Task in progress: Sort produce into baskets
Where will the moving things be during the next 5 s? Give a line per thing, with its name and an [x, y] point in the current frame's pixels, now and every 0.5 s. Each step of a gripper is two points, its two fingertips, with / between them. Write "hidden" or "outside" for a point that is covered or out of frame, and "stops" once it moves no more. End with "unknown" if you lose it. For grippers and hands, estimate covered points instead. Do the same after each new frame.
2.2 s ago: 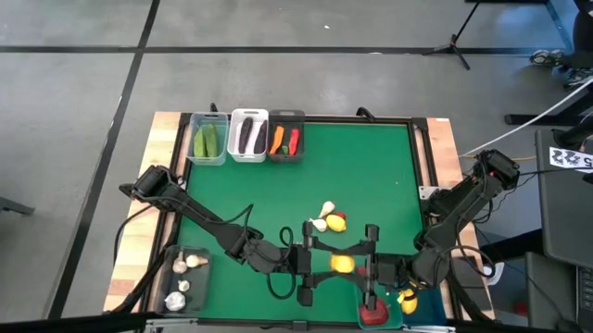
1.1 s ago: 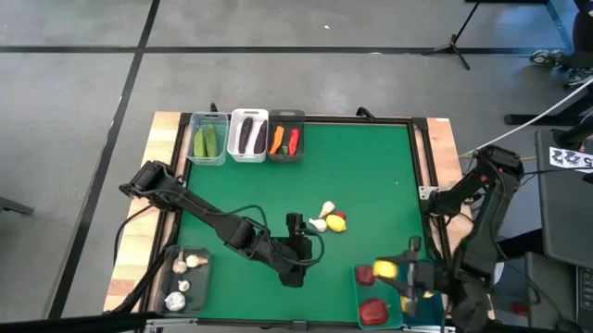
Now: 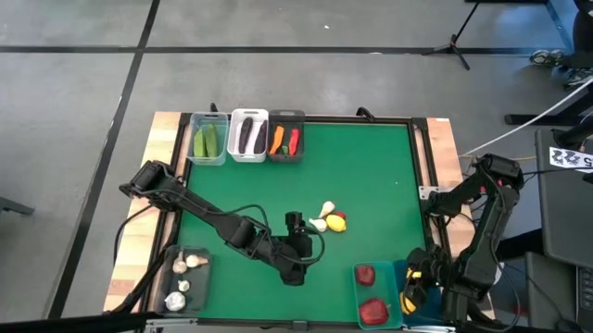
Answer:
yellow lemon: [335, 223] [335, 223] [335, 223] [336, 225] [337, 228] [341, 226] [347, 228] [353, 237] [350, 239] [331, 212] [306, 215]
robot's left gripper: [318, 235]/[319, 258] [328, 219]/[330, 242] [338, 216]/[336, 236] [338, 214]/[334, 232] [335, 221]/[331, 237] [336, 223]/[334, 234] [344, 217]/[343, 229] [355, 235]/[350, 251] [358, 238]/[352, 254] [338, 207]/[333, 221] [324, 206]/[317, 220]
robot's right gripper: [404, 280]/[411, 268] [402, 282]/[412, 266] [401, 283]/[410, 268] [400, 285]/[409, 269] [398, 283]/[407, 268] [397, 283]/[405, 267] [382, 272]/[388, 254] [368, 246]/[377, 226] [367, 251]/[377, 230] [359, 233]/[372, 214] [337, 274]/[334, 246]

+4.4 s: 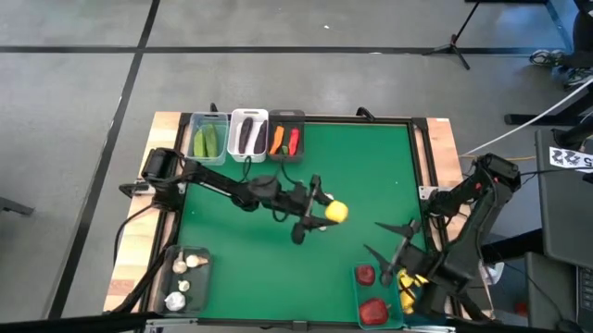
yellow lemon: [336, 212] [311, 214] [286, 216] [286, 191] [284, 189] [284, 189] [286, 189] [287, 190] [287, 189] [310, 208] [338, 232]
robot's left gripper: [343, 211]/[339, 226] [328, 205]/[321, 219] [297, 212]/[288, 228] [295, 188]/[290, 204] [291, 184]/[287, 199] [291, 184]/[288, 199] [293, 184]/[289, 200] [294, 184]/[290, 200] [294, 184]/[291, 200] [296, 190]/[291, 210] [294, 196]/[290, 214]
robot's right gripper: [364, 245]/[375, 224] [338, 263]/[339, 237] [330, 249]/[327, 222] [319, 216]/[319, 191] [298, 207]/[298, 182] [292, 207]/[292, 182] [285, 198]/[287, 174] [282, 201]/[283, 177] [282, 194]/[283, 180] [282, 195]/[283, 181] [332, 239]/[331, 226]

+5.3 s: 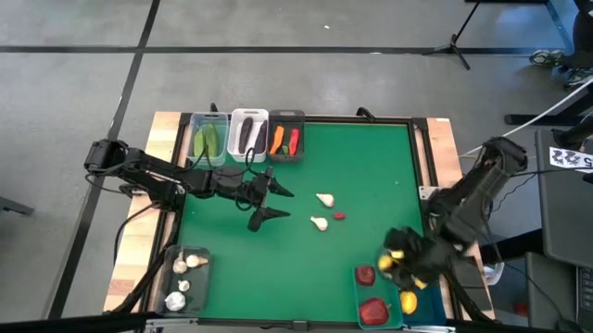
yellow lemon: [387, 263] [419, 301] hidden [425, 303] hidden [425, 309] stops
robot's left gripper: [294, 198]/[290, 215] [294, 198]/[290, 215] [294, 196]/[291, 214] [294, 196]/[291, 214] [295, 195]/[292, 212] [286, 189]/[283, 207] [291, 200]/[288, 219] [320, 211]/[316, 228] [325, 215]/[320, 230] [325, 216]/[320, 231] [328, 219]/[323, 233]
robot's right gripper: [381, 269]/[383, 259] [420, 304]/[428, 296] [423, 305]/[431, 298] [424, 314]/[433, 298] [410, 293]/[415, 276] [364, 245]/[366, 226] [352, 235]/[355, 216] [358, 250]/[360, 230] stops

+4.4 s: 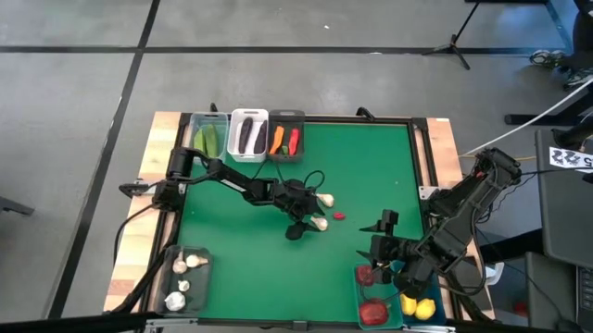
white garlic bulb: [320, 223] [319, 222] [318, 220] [318, 219] [278, 238] [225, 266] [197, 275] [197, 279] [195, 278] [191, 277] [189, 277]
robot's left gripper: [325, 216]/[320, 231] [327, 218]/[323, 233] [327, 220]/[324, 231] [326, 220]/[324, 228] [285, 241]/[281, 250] [223, 270]/[222, 279] [194, 272]/[196, 282] [185, 270]/[189, 282] [216, 241]/[222, 257] [285, 199]/[286, 217] [323, 184]/[320, 200]

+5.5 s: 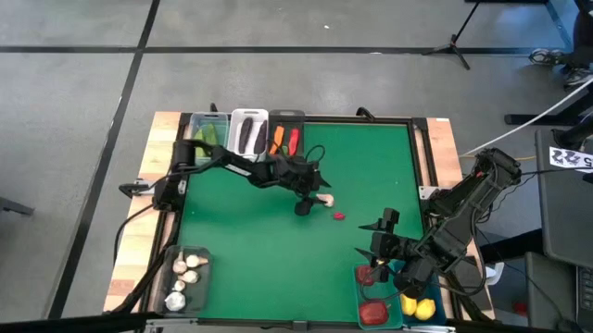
white garlic bulb: [325, 199] [325, 199] [324, 202] [321, 208] [281, 239] [228, 280] [208, 287] [195, 287] hidden hidden [189, 290]
robot's left gripper: [330, 187]/[328, 202] [329, 195]/[325, 209] [329, 198]/[326, 206] [328, 204]/[326, 212] [288, 232]/[285, 239] [225, 277]/[223, 286] [195, 285]/[195, 295] [189, 284]/[190, 294] [190, 278]/[191, 295] [252, 228]/[255, 245] [317, 194]/[318, 211]

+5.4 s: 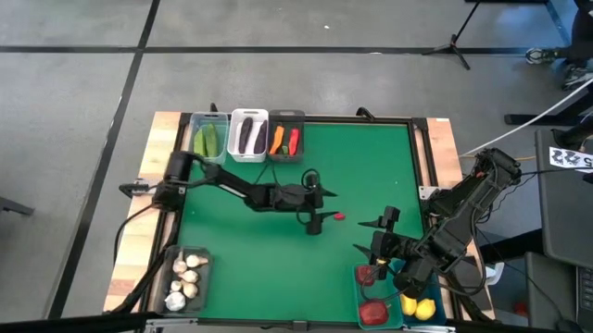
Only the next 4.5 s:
small red pepper: [339, 216] [339, 216] [339, 216] [339, 216] [334, 204] [326, 185] [315, 163] [295, 141] [292, 141] [291, 147]
robot's left gripper: [337, 197]/[338, 212] [348, 203]/[348, 218] [340, 210]/[340, 224] [340, 212]/[340, 223] [340, 215]/[340, 221] [341, 209]/[341, 213] [319, 164]/[320, 168] [292, 138]/[295, 140] [289, 137]/[296, 144] [293, 144]/[301, 155]

